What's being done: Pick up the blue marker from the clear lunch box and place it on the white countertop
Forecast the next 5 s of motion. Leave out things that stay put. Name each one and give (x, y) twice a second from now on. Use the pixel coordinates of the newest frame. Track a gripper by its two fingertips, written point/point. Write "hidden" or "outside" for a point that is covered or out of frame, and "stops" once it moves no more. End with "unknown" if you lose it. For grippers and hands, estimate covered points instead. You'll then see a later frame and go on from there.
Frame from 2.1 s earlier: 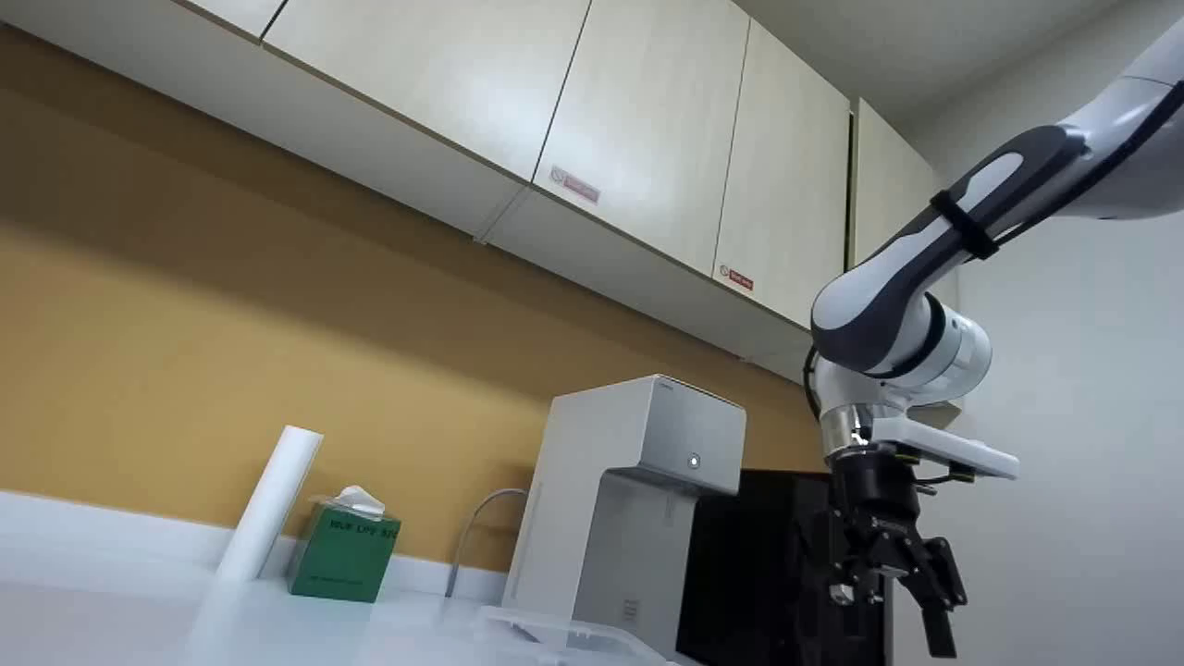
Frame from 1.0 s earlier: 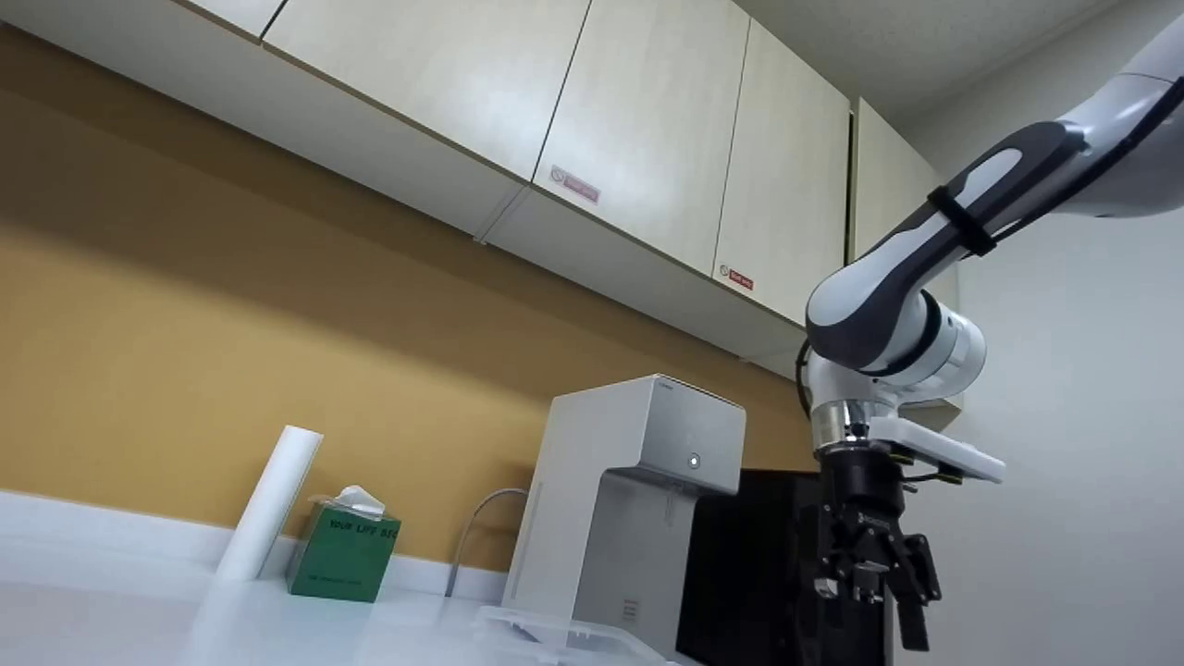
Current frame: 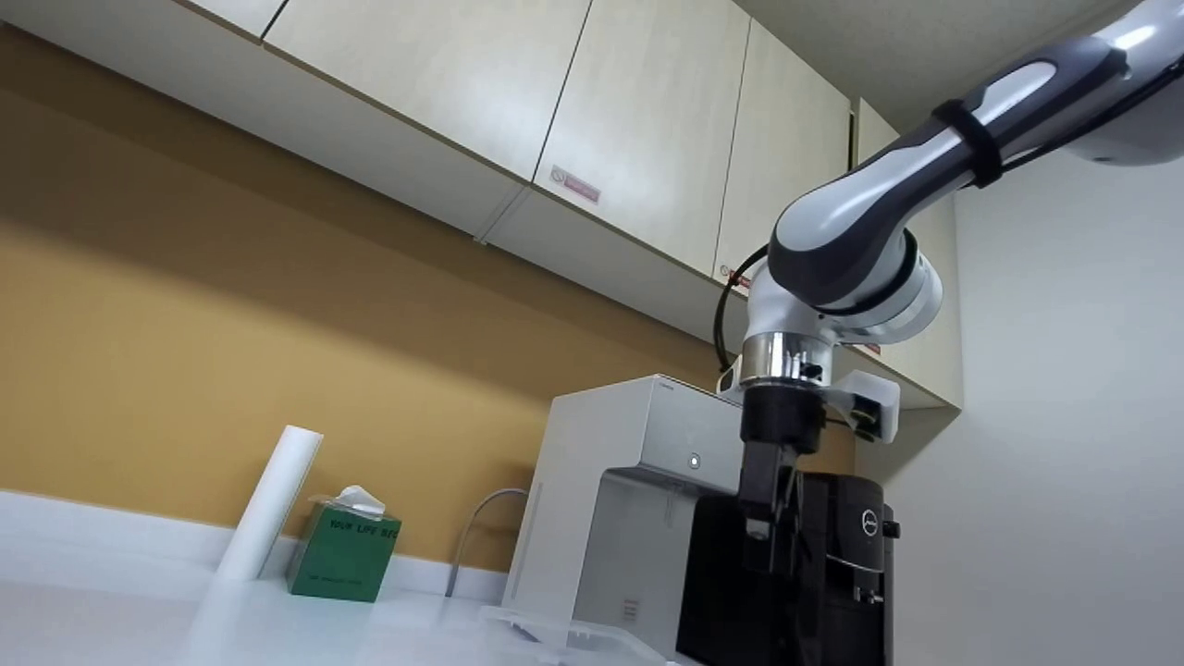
gripper: (776, 572)/(759, 568) (742, 571)/(752, 575) (665, 545)/(700, 557) (662, 553)/(704, 567) (595, 561)/(660, 581) (568, 565)/(635, 585) (555, 592)/(624, 614) (550, 612)/(624, 633) (566, 623)/(641, 642) stops

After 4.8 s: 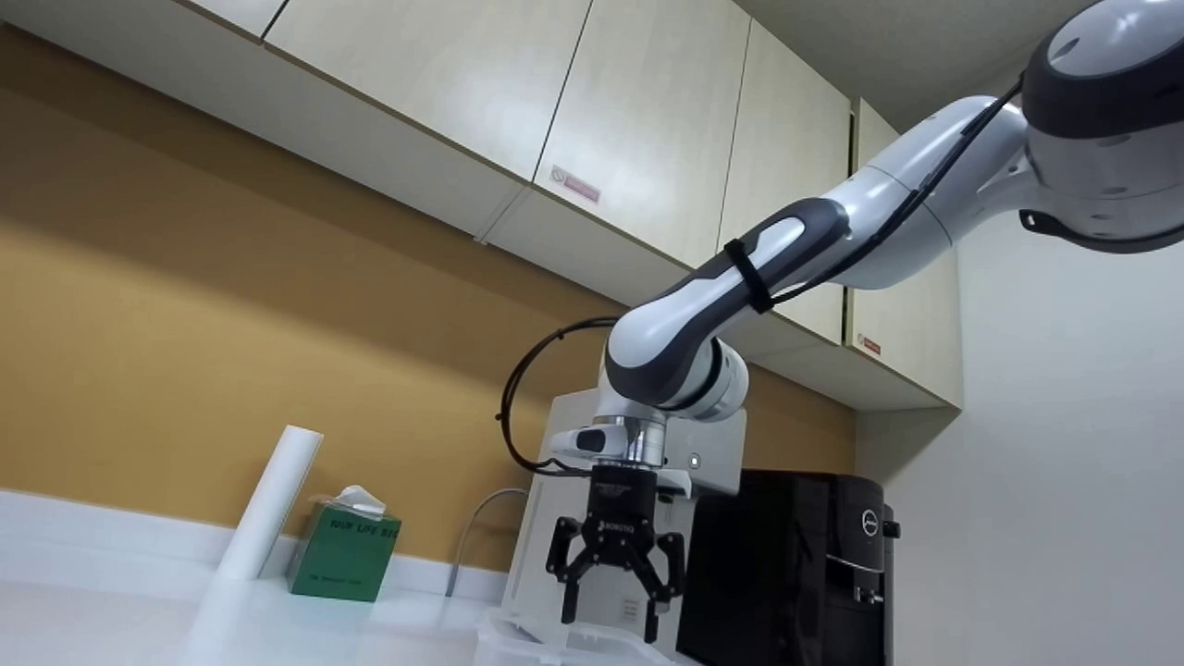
gripper: (570, 624)/(647, 642) (574, 626)/(652, 648) (587, 638)/(669, 663) (566, 633)/(641, 664) (552, 614)/(618, 648) (548, 629)/(615, 664) (542, 639)/outside (548, 645)/outside outside outside outside

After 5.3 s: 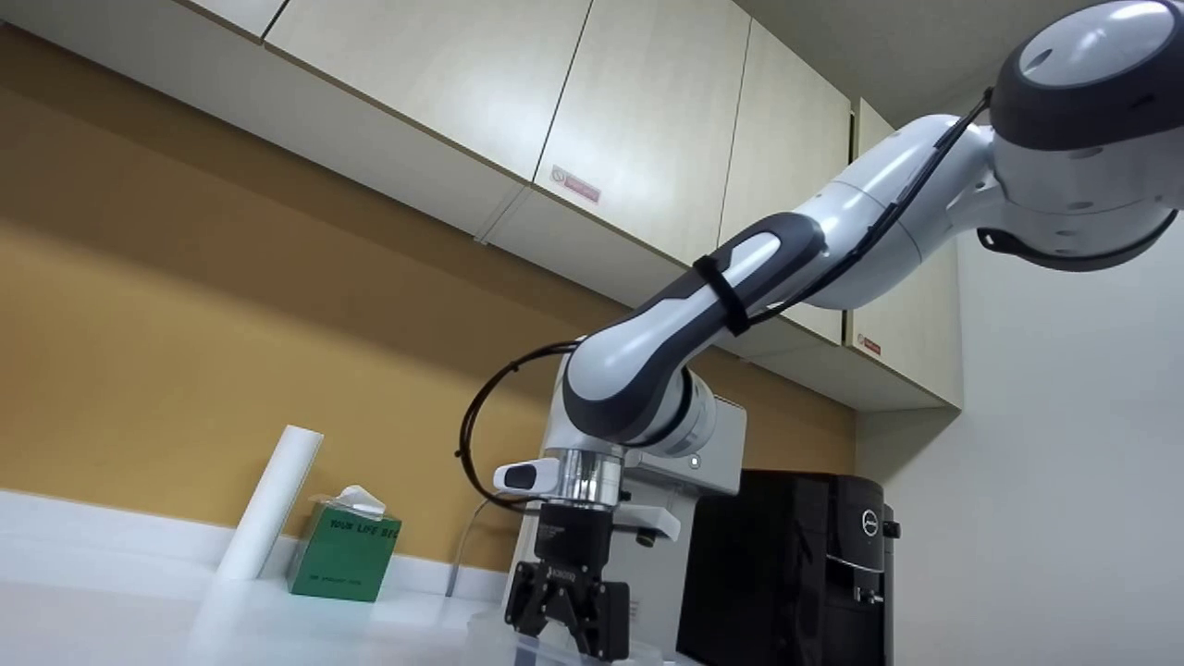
blue marker: hidden hidden hidden hidden hidden hidden hidden hidden hidden (526, 661) (501, 620)
clear lunch box: (562, 646) (562, 646) (562, 646) (564, 646) (566, 646) (568, 646) (568, 646) (568, 646) (568, 646) (564, 646) (532, 642)
gripper: outside outside outside outside outside outside outside outside outside outside (494, 622)/(503, 631)

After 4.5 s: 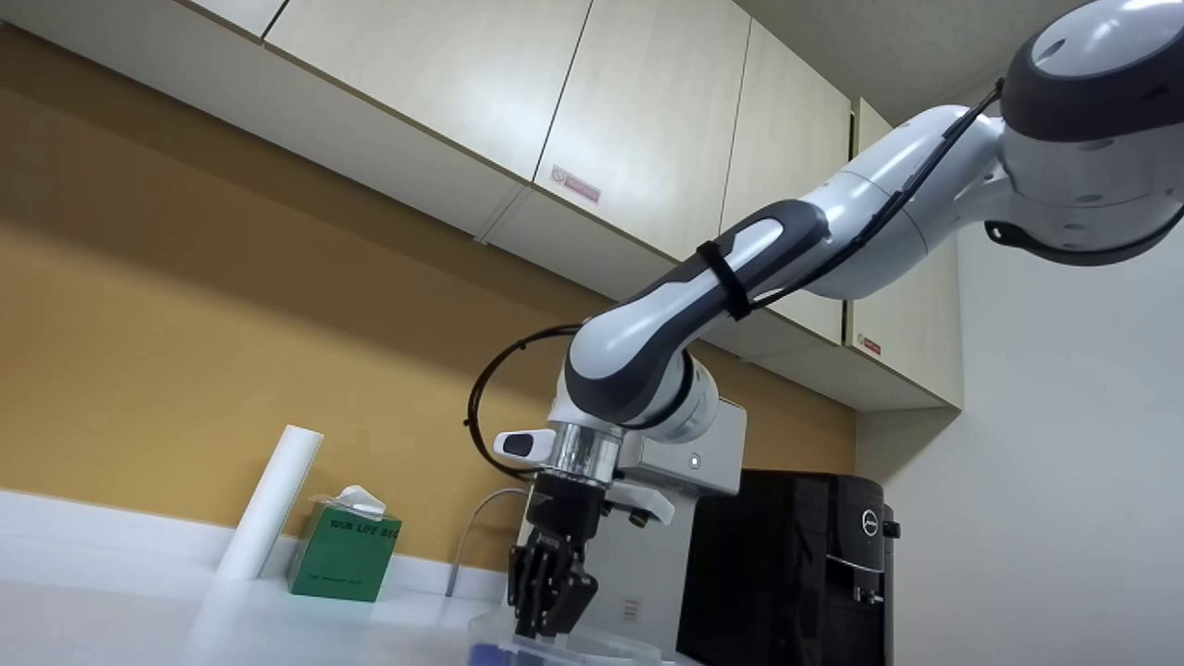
blue marker: (524, 660) (499, 617) (486, 578) (473, 539) (523, 549) (597, 573) (657, 619) (700, 645) (719, 657) (712, 664) hidden
clear lunch box: (562, 646) (529, 642) stops
gripper: (519, 664)/outside (493, 620)/(501, 629) (477, 595)/(484, 605) (466, 540)/(472, 550) (511, 557)/(519, 565) (593, 568)/(604, 572) (651, 631)/(667, 632) (697, 651)/(713, 652) outside outside outside

